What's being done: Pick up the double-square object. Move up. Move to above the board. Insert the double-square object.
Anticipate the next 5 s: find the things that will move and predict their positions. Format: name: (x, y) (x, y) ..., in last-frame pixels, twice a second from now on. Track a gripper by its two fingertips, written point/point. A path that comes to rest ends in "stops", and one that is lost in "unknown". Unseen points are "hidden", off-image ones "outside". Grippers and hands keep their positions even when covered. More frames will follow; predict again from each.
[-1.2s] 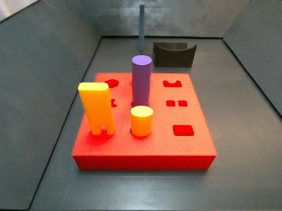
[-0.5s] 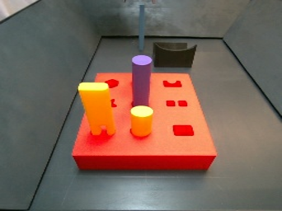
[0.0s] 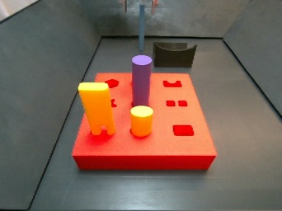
blue-grey double-square peg: (141, 27) (139, 27) (136, 27) (136, 22) (135, 14) (134, 8) (133, 3) (132, 2) (133, 3) (134, 4) (142, 4)
gripper: (152, 14)/(128, 13) (145, 18)/(134, 18) (143, 18)/(133, 18) (144, 17)/(133, 16) (144, 2)/(133, 2) outside outside outside outside outside outside

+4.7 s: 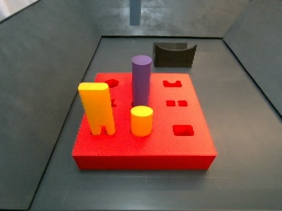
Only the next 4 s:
blue-grey double-square peg: (135, 4) (147, 4) (168, 8) (180, 19) (180, 33) (180, 47) (188, 59) (187, 64) (183, 74)
gripper: outside outside outside outside (195, 1)/outside (188, 36)/(178, 28) (193, 58)/(188, 48) (196, 61)/(191, 51) (187, 70)/(182, 59)

